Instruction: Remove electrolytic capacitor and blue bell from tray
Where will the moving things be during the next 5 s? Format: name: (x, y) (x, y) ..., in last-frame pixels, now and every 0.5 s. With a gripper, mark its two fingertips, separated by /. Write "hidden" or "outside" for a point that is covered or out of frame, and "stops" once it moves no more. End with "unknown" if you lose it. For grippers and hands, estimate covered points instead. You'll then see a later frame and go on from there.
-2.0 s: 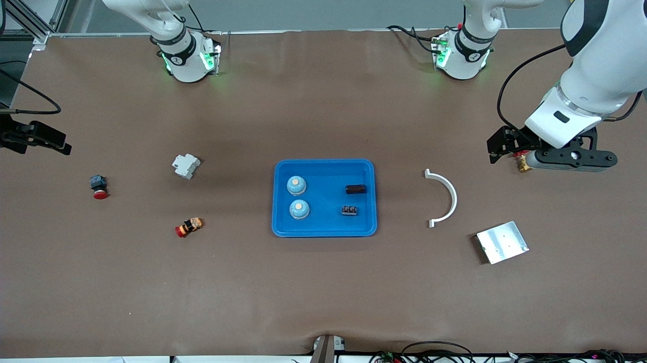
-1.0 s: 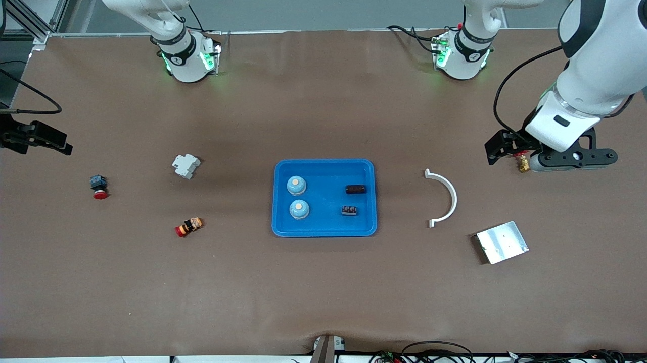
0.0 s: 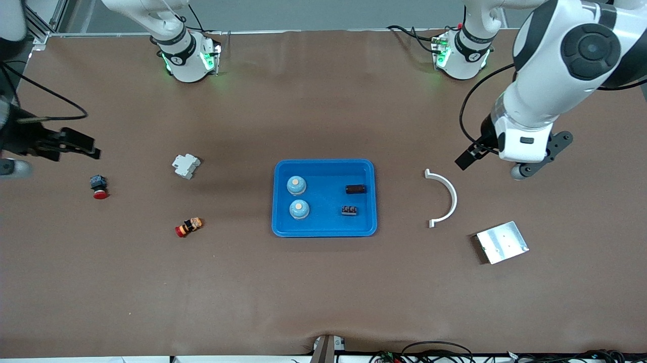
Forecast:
robot's left gripper: (462, 165)/(489, 144) (439, 171)/(460, 145) (417, 188)/(429, 159) (384, 198)/(391, 169) (376, 211)/(379, 183) (368, 219)/(368, 192) (357, 222)/(357, 196) (355, 227)/(355, 201) (354, 229)/(353, 203) (348, 225)/(348, 200) (347, 225)/(348, 199)
robot's right gripper: (59, 157)/(96, 155) (121, 175)/(156, 171) (188, 177)/(221, 177) (233, 179)/(264, 180) (263, 177)/(290, 180) (274, 178)/(300, 184) (279, 180)/(305, 186) (286, 178)/(311, 184) (285, 181)/(309, 187) (287, 183)/(307, 189) (287, 187)/(304, 191)

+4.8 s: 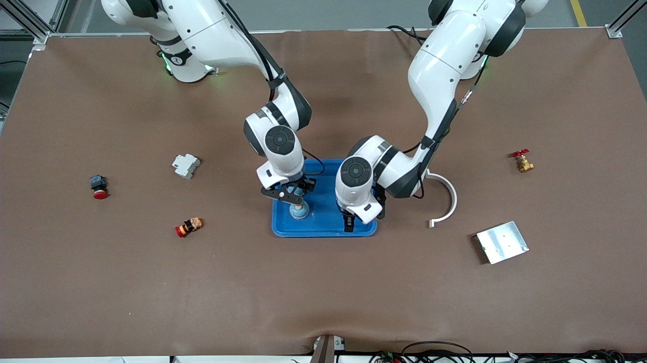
light blue bell: (295, 187) (268, 185) (220, 187) (154, 189) (121, 184) (119, 177) (123, 173) (124, 170) (127, 169) stops
robot's left gripper: (348, 225)/(348, 200) (347, 224)/(348, 201) (347, 218)/(348, 209) (348, 217)/(350, 208) (344, 211)/(350, 202) (350, 211)/(359, 206) (384, 213)/(395, 211) (406, 204)/(417, 205) (417, 201)/(427, 202) (425, 198)/(435, 199) (433, 196)/(443, 198)
robot's right gripper: (288, 185)/(305, 190) (273, 183)/(291, 188) (212, 185)/(231, 188) (140, 190)/(159, 189) (110, 186)/(127, 182) (109, 178)/(127, 174) (114, 174)/(132, 171) (114, 172)/(131, 169) (104, 175)/(130, 170) (121, 190)/(149, 186) (131, 190)/(161, 187)

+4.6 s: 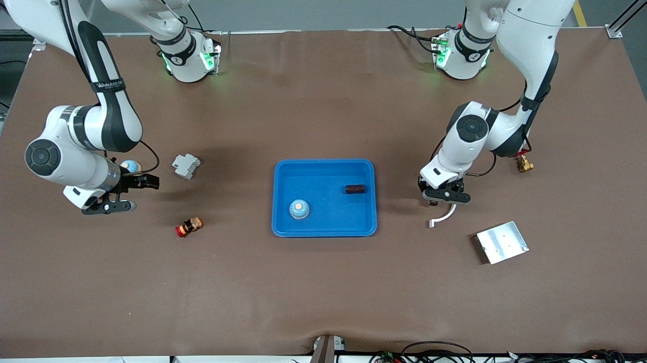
robot's left gripper: (428, 197)/(437, 199) (433, 196)/(442, 197) (432, 196)/(442, 197) (422, 195)/(448, 196) (406, 196)/(433, 188) (383, 199)/(397, 177) (376, 200)/(383, 174) (367, 200)/(368, 174) (361, 205)/(361, 180) (354, 200)/(355, 175) (357, 203)/(358, 179)
robot's right gripper: (126, 189)/(155, 186) (138, 190)/(168, 188) (180, 199)/(210, 201) (230, 198)/(258, 208) (260, 194)/(284, 208) (274, 199)/(296, 215) (285, 198)/(304, 215) (289, 196)/(307, 215) (290, 199)/(307, 217) (289, 199)/(307, 218) (293, 204)/(307, 218)

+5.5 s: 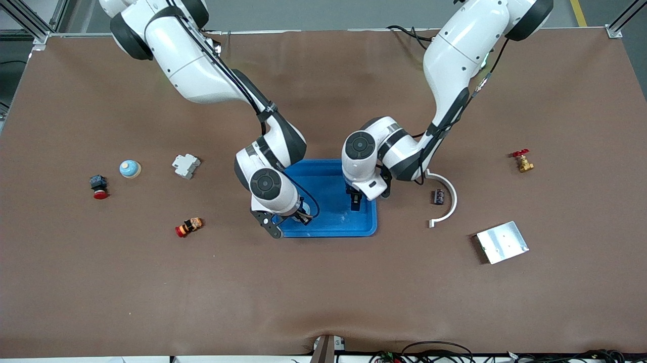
light blue bell: (300, 210) (279, 210) (206, 210) (157, 207) (155, 209) (155, 211) stops
long dark brown capacitor: hidden hidden hidden hidden hidden (351, 208) (363, 215) (369, 219) hidden hidden hidden
robot's left gripper: (355, 205)/(357, 181) (354, 204)/(356, 180) (354, 201)/(355, 185) (353, 198)/(354, 189) (347, 206)/(350, 197) (352, 210)/(358, 201) (361, 216)/(369, 209) (383, 227)/(393, 222) (404, 219)/(415, 217) (438, 210)/(450, 210) (470, 207)/(482, 209)
robot's right gripper: (293, 205)/(305, 218) (267, 207)/(283, 218) (196, 209)/(214, 215) (147, 207)/(166, 208) (149, 211)/(168, 210) (143, 210)/(161, 209) (146, 210)/(164, 209) (132, 213)/(159, 212) (98, 199)/(130, 198) (54, 176)/(92, 176) (38, 150)/(78, 151)

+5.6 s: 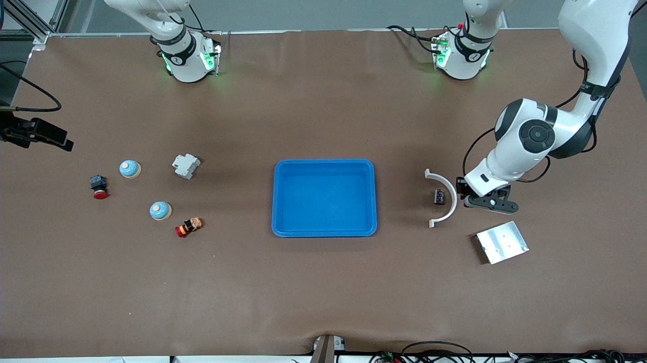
robot's left gripper: (463, 198)/(474, 200) (478, 198)/(489, 200) (472, 199)/(482, 201) (467, 198)/(477, 199) (462, 198)/(483, 200) (464, 203)/(492, 204) (466, 207)/(494, 208) (463, 210)/(492, 210) (463, 211)/(493, 210) (473, 218)/(504, 215) (483, 214)/(517, 214)
robot's right gripper: (31, 144)/(71, 147) (35, 144)/(74, 148) (29, 143)/(68, 147) (31, 143)/(70, 146) (34, 143)/(74, 146) (32, 143)/(72, 145) (23, 142)/(65, 146) (18, 142)/(61, 145) stops

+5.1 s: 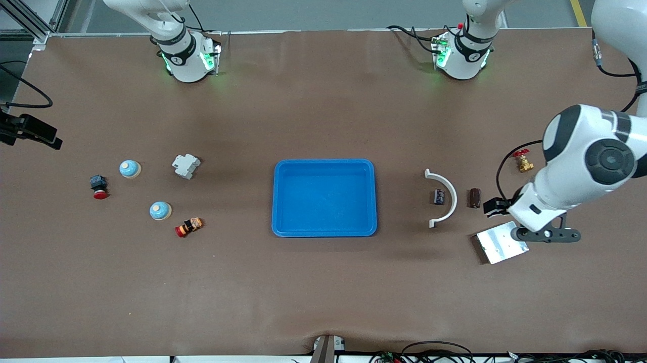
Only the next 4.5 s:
robot's left gripper: (490, 214)/(525, 215) (507, 197)/(546, 199) (505, 166)/(546, 169) (508, 146)/(550, 148) (502, 143)/(543, 146) (502, 143)/(543, 146) (503, 144)/(543, 147) (507, 145)/(548, 148) (504, 146)/(545, 150) (510, 147)/(553, 150)

